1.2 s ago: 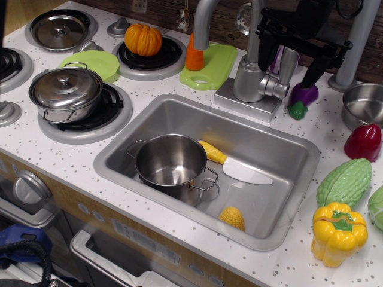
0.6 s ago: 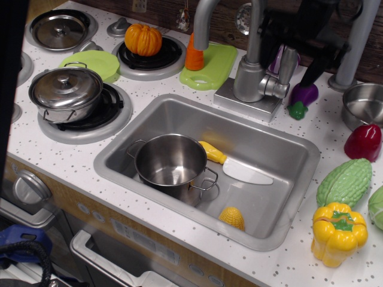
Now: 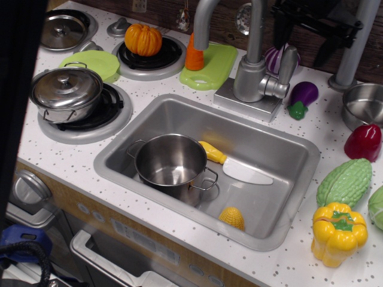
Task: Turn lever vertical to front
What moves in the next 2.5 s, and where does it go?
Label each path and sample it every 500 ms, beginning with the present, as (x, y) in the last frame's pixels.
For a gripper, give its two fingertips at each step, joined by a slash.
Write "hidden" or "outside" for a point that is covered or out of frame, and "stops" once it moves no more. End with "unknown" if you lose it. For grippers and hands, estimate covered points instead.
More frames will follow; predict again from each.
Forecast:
gray faucet lever: (286, 72) (286, 72) (286, 72) (284, 76) (280, 83) (276, 94)
black robot gripper: (278, 49)/(318, 66) (284, 51)/(321, 69) (275, 57)/(310, 74) (270, 68)/(300, 82) (267, 83)/(289, 92) (261, 101)/(284, 110)

